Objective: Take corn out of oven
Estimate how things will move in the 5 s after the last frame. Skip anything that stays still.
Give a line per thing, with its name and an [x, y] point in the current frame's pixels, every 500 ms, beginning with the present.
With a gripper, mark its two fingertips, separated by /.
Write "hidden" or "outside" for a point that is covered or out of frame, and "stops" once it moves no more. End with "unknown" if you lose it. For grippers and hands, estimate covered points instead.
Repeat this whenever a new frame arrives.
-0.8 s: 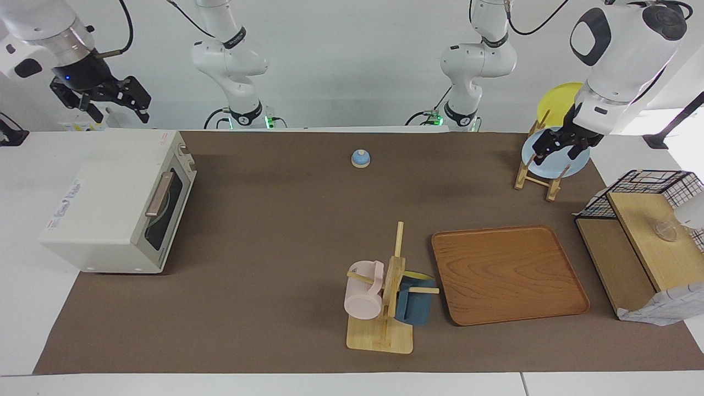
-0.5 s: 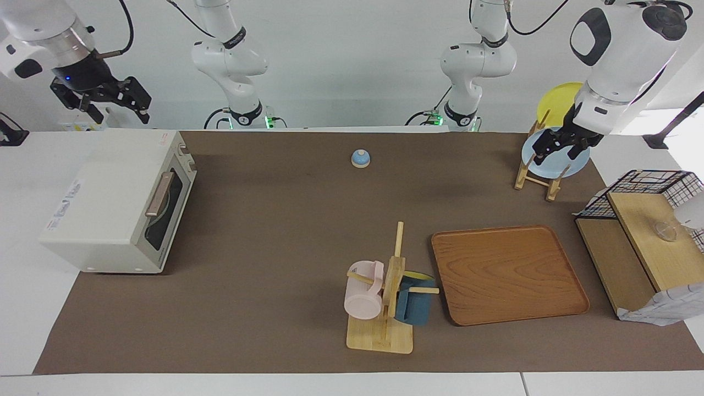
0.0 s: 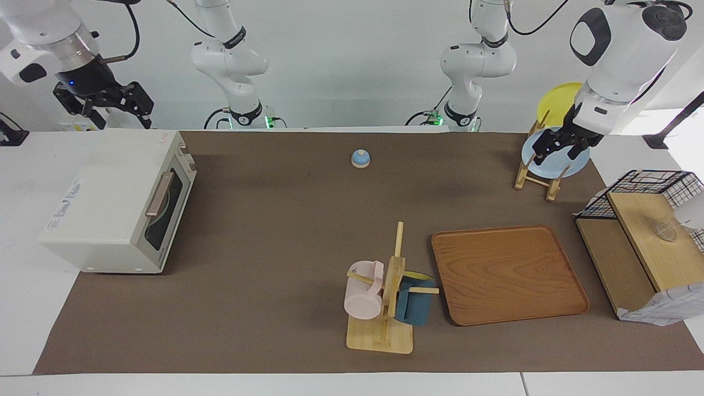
toaster oven door: [167, 207] [167, 207] [167, 207] [173, 208] [186, 213] [198, 222] stops
light green plate: hidden hidden hidden hidden [151, 208] [157, 210] [161, 210] [165, 210] [168, 210] [169, 210] [192, 210]
yellow corn cob: hidden hidden hidden hidden hidden [161, 205] [165, 206] [166, 206] [166, 206] [168, 206] [188, 206]
robot's right gripper: [104, 126]/[147, 126] [136, 166]/[148, 166] [159, 193]/[159, 193] [161, 195]/[161, 195] [203, 210]/[203, 210] [227, 233]/[227, 233] [233, 239]/[233, 239] [243, 227]/[247, 227] [191, 209]/[212, 211] [191, 210]/[210, 212] [209, 206]/[210, 206]

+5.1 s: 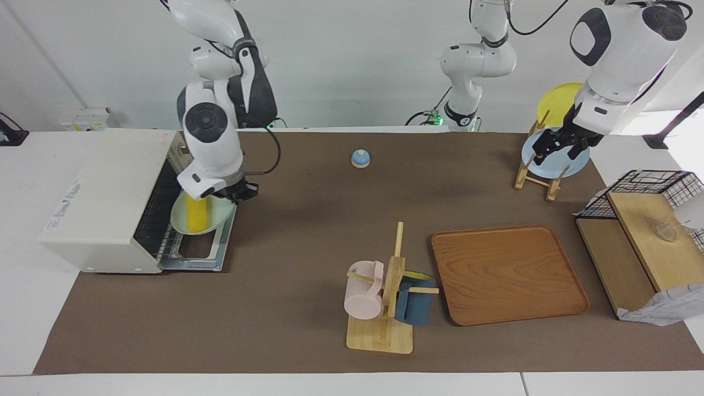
toaster oven door: [201, 225] [201, 225] [201, 225] [201, 225] [201, 225] [201, 225] [201, 225] [201, 225] [198, 221] [183, 212] [167, 207]
light green plate: [201, 210] [322, 202] [405, 199] [417, 201] stops
yellow corn cob: [197, 206] [312, 198] [398, 196] [422, 197] [411, 199] [410, 199] [410, 199] [475, 223] [506, 265] [510, 281] [507, 282]
robot's left gripper: [540, 162]/[571, 155] [540, 162]/[571, 155] [540, 162]/[571, 155] [539, 160]/[571, 154] [498, 179]/[528, 173] [398, 199]/[426, 195] [398, 212]/[420, 208] [459, 228]/[474, 226] [504, 278]/[524, 275] [530, 216]/[567, 211] [559, 151]/[598, 148]
robot's right gripper: [232, 203]/[233, 203] [363, 201]/[364, 201] [436, 196]/[438, 196] [439, 194]/[455, 195] [355, 189]/[389, 195] [270, 211]/[285, 213] [252, 226]/[253, 226] [236, 230]/[236, 230] [230, 226]/[230, 226] [194, 205]/[194, 205] [163, 193]/[172, 193]

